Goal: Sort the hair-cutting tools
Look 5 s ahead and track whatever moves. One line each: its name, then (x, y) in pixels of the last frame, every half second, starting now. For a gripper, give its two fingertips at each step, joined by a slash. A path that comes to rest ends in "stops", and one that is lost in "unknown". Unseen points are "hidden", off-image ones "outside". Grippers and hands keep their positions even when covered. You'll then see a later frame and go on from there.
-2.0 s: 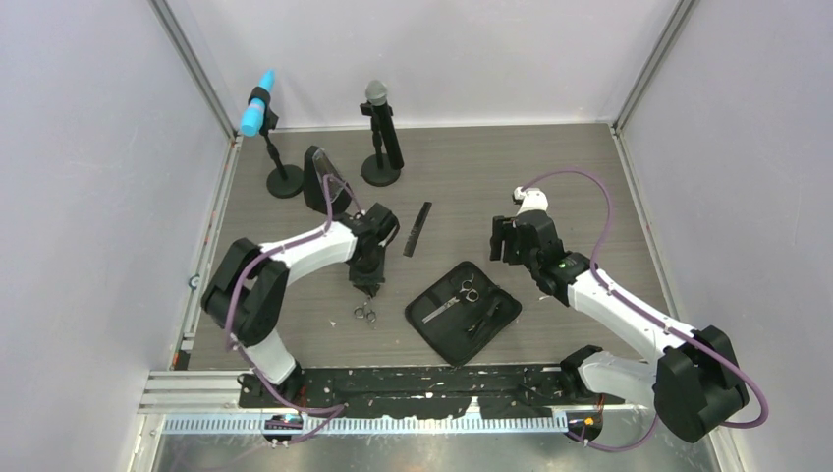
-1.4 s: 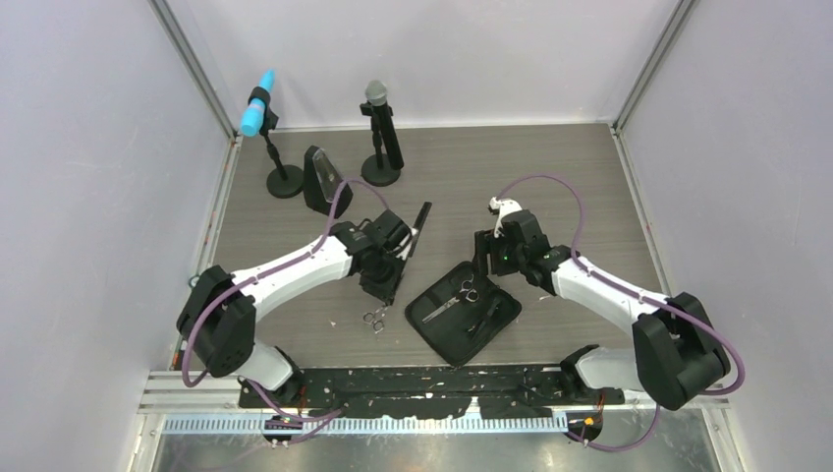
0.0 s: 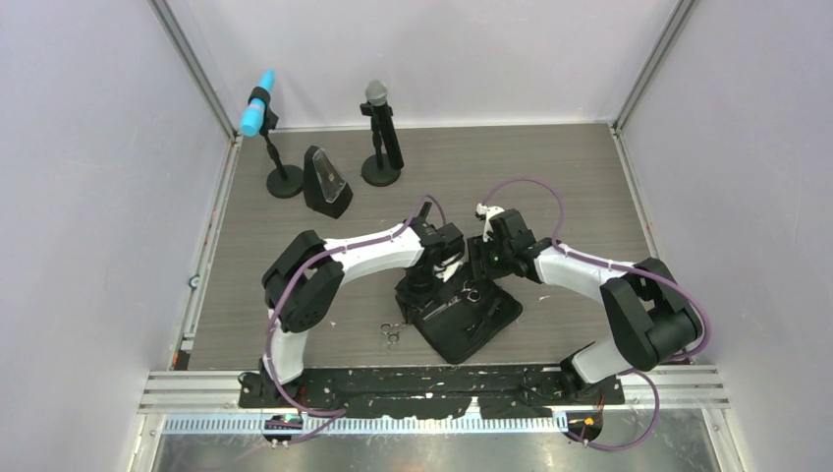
silver scissors: (398, 325) (404, 317) (409, 310) (407, 309) (404, 314) (405, 314) (406, 313) (407, 312) (411, 305) stops
robot's left gripper: (409, 319)/(411, 321) (416, 310)/(419, 312) (419, 304)/(421, 305) (411, 292)/(422, 303) (373, 312)/(395, 312) (388, 316)/(404, 312) (381, 312)/(390, 310) (386, 314)/(388, 313) (391, 303)/(392, 303) stops

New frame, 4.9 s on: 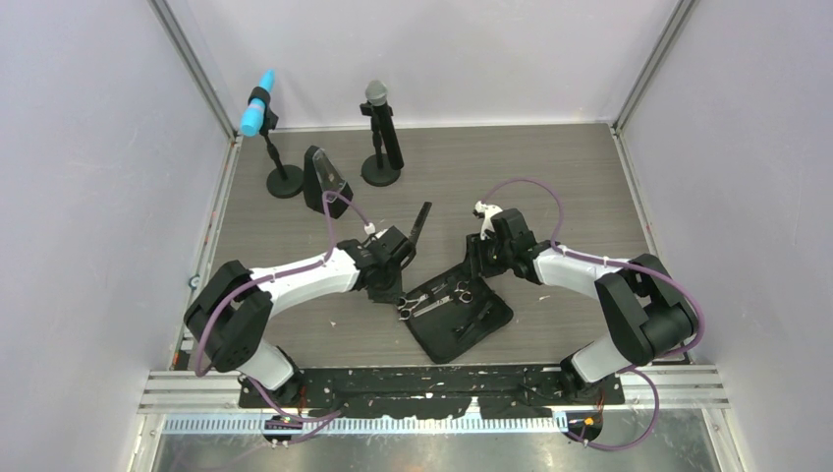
robot's right gripper: (463, 272)/(475, 268) (463, 269)/(476, 266) (463, 267)/(479, 262) (443, 292)/(455, 285) (439, 298)/(449, 292) (436, 296)/(446, 290) (440, 293)/(441, 292) (439, 294)/(441, 293) (445, 297)/(446, 296) (444, 293)/(445, 293) (438, 297)/(439, 296)

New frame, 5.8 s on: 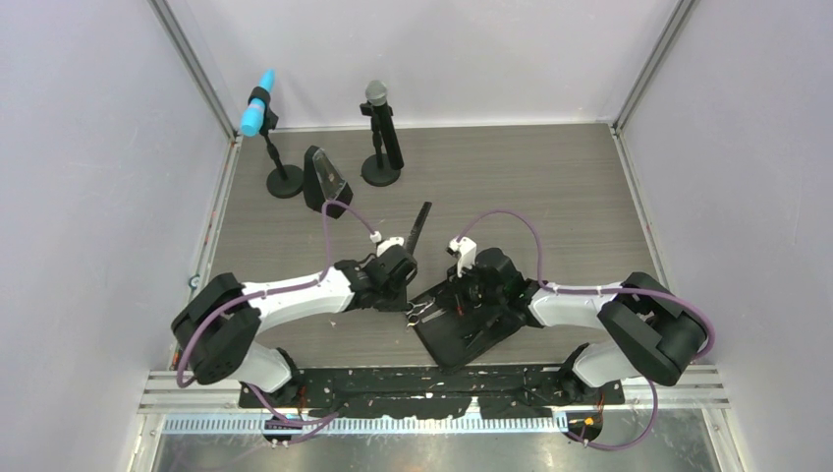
silver scissors: (424, 309) (426, 308) (428, 307) (431, 296) (435, 286) (432, 289) stops
silver thinning shears: (452, 306) (451, 305) (450, 302) (454, 294) (459, 287) (455, 289) stops
open black tool case: (465, 318) (463, 315) (462, 310) (464, 304) stops
black hair clip: (483, 327) (484, 321) (485, 314) (486, 307) stops
robot's left gripper: (404, 306)/(405, 306) (414, 316)/(415, 316) (411, 312)/(412, 312) (416, 295)/(417, 295) (420, 290)/(420, 290) (414, 293)/(415, 293) (405, 286)/(416, 288) (436, 273)/(446, 278) stops
robot's right gripper: (436, 300)/(437, 300) (437, 299)/(437, 299) (433, 298)/(434, 298) (423, 299)/(431, 291) (460, 237)/(479, 231) (473, 264)/(488, 260) (472, 262)/(484, 259) (473, 261)/(482, 258) (473, 259)/(480, 257) (467, 261)/(482, 257) (469, 259)/(486, 254)

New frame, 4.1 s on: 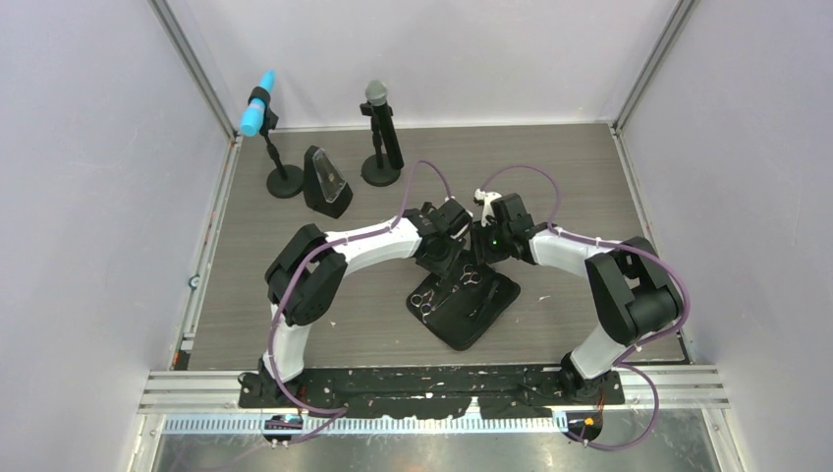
robot's right gripper: (470, 259)/(481, 256) (469, 261)/(485, 257) (468, 262)/(485, 256) (470, 272)/(488, 267) (468, 276)/(494, 269) (468, 272)/(491, 264) (472, 269)/(483, 265) (470, 266)/(483, 262) stops

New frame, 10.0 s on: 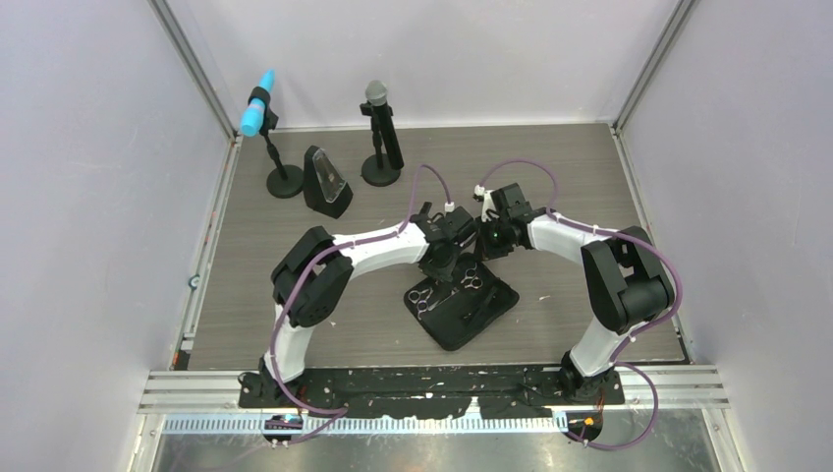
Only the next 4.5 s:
silver scissors: (428, 291) (431, 293) (434, 296) (437, 299) (440, 296) (442, 296) (436, 306) stops
open black tool case: (461, 301) (465, 302) (469, 304) stops
black hair clip: (482, 305) (487, 305) (492, 304) (497, 304) stops

